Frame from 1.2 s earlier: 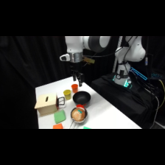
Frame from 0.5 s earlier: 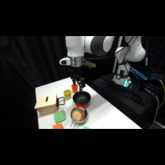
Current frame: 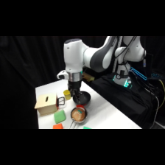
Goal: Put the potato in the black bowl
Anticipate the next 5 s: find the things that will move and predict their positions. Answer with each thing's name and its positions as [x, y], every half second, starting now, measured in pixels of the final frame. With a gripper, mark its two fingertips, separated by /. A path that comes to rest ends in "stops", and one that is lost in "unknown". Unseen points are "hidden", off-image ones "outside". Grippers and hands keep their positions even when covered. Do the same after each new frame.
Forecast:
brown potato plush toy with red hat: [79, 114] [79, 114] [78, 114] [76, 114] [74, 113] [72, 104] [75, 95] [77, 92] [80, 92] [81, 97] [81, 98]
small steel saucepan: [79, 116] [78, 116] [78, 117] [77, 116] [75, 116] stops
black robot gripper: [72, 97]/[79, 104] [74, 104]/[80, 111] [77, 112]/[81, 118] [75, 112]/[78, 116] [73, 111]/[75, 113] [72, 102]/[73, 104] [74, 93]/[76, 95] [77, 90]/[78, 92] [79, 90]/[81, 92] [79, 92]/[83, 95] [77, 87]/[81, 91]

